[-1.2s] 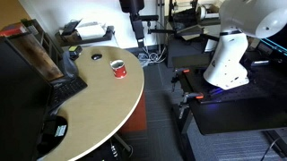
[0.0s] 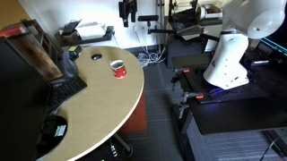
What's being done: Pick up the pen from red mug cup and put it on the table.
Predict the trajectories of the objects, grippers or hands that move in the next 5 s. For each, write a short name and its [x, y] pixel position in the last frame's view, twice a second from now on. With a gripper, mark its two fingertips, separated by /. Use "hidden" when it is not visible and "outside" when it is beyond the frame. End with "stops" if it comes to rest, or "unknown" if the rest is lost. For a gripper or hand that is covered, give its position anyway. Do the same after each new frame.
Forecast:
gripper: [132, 22]/[126, 27] [124, 37]/[114, 39] [119, 49]/[108, 51] [120, 53]/[108, 56] [122, 57]/[111, 60] [120, 60]/[113, 62] [122, 64]/[115, 67] [119, 66]/[117, 66] [121, 66]/[117, 67] [122, 65]/[115, 68] [123, 68]/[117, 70]

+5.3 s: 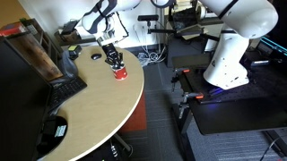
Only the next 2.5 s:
black and white marker pen: hidden [116, 67] [110, 65] [99, 72] [99, 80] [102, 84]
gripper: [122, 69]/[120, 70] [118, 66]/[116, 67] [113, 63]/[111, 65] [101, 71]/[99, 73] [100, 78]/[99, 79] [99, 73]/[95, 79]

